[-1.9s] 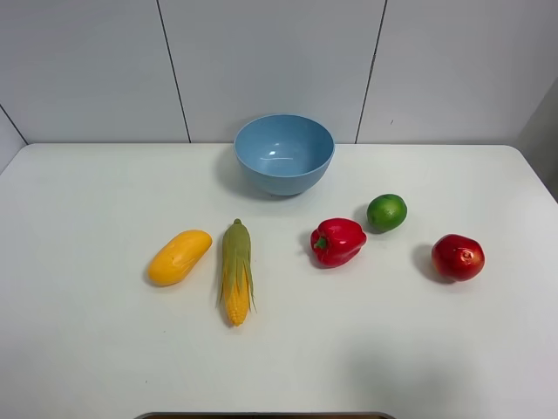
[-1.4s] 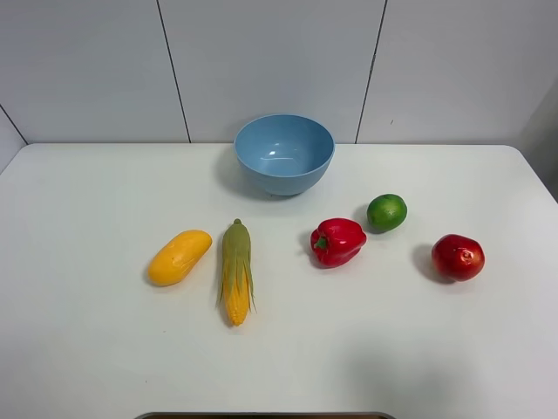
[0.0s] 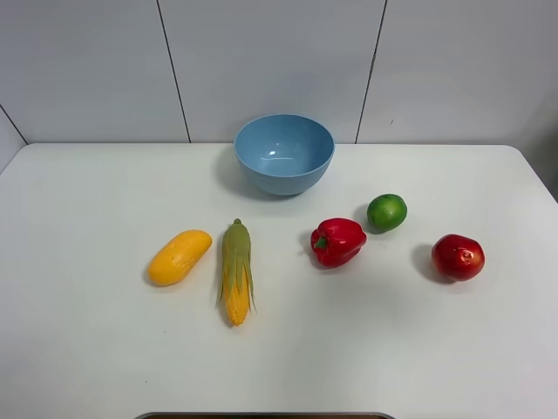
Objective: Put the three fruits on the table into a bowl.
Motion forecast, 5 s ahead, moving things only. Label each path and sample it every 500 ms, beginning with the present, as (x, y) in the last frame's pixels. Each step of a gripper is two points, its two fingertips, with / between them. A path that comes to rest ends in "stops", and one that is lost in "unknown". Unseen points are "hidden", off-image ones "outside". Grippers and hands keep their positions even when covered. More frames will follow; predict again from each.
red apple: (458, 258) (458, 258) (458, 258) (458, 258) (458, 258) (458, 258) (458, 258) (457, 257) (457, 257) (476, 224) (464, 152)
right gripper: outside outside (491, 204)/(556, 208) (469, 218)/(536, 222) (439, 237)/(507, 241) (431, 249)/(496, 254) (423, 262)/(486, 266) (422, 267)/(481, 270) (425, 268)/(480, 268) (439, 236)/(500, 235) (422, 164)/(489, 164)

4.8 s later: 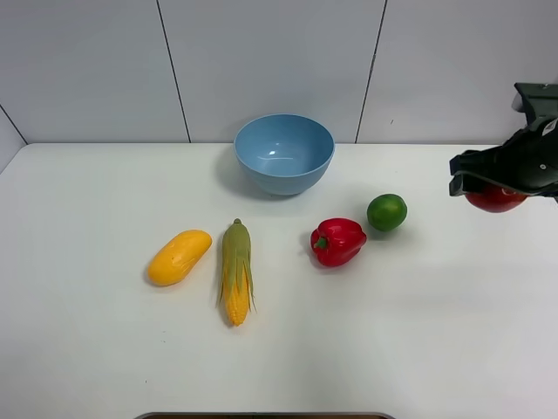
red apple: (496, 184) (416, 107) (331, 91) (304, 105) (289, 125) (285, 144) (280, 149) (276, 152) (272, 156) stops
right gripper: (452, 195)/(521, 195) (377, 120)/(442, 121) (299, 105)/(351, 103) (277, 121)/(322, 116) (268, 142)/(305, 134) (266, 162)/(301, 152) (265, 156)/(306, 146) (264, 147)/(311, 137) (263, 138)/(316, 128) (280, 99)/(342, 90) (347, 110)/(412, 81)

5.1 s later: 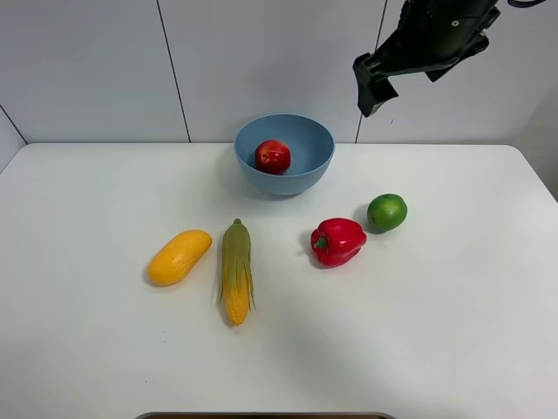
green lime: (386, 212) (386, 212) (386, 212) (386, 212) (386, 212) (386, 212) (386, 213) (386, 214) (390, 201) (394, 187) (379, 149)
right gripper: (365, 116)/(432, 80) (399, 132)/(431, 116) (421, 177)/(438, 158) (421, 204)/(429, 178) (407, 222)/(412, 189) (403, 229)/(407, 195) (394, 238)/(397, 200) (391, 243)/(393, 204) (393, 229)/(395, 192) (395, 213)/(398, 179) (374, 177)/(386, 141)

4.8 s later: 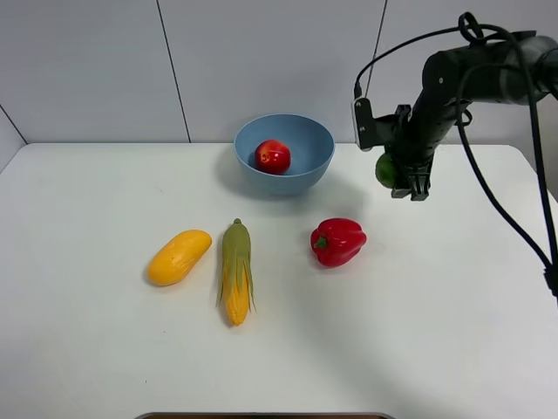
green lime: (396, 169) (350, 121) (300, 98) (291, 118) (285, 130) (283, 136) (288, 168) (289, 173) stops
right gripper: (395, 196)/(400, 161) (339, 152)/(360, 115) (284, 133)/(310, 98) (271, 145)/(301, 116) (264, 157)/(295, 127) (260, 162)/(294, 131) (259, 159)/(300, 129) (260, 116)/(299, 90) (287, 51)/(324, 20) outside outside

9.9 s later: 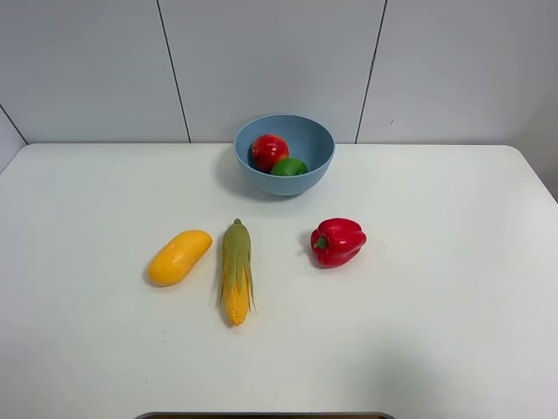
left gripper: outside outside outside (18, 205)/(4, 181) (65, 215)/(48, 187) (118, 223)/(99, 193) (150, 224)/(131, 195) (177, 227)/(158, 199) (184, 242)/(163, 214) (191, 257)/(169, 228) (197, 273)/(173, 242)

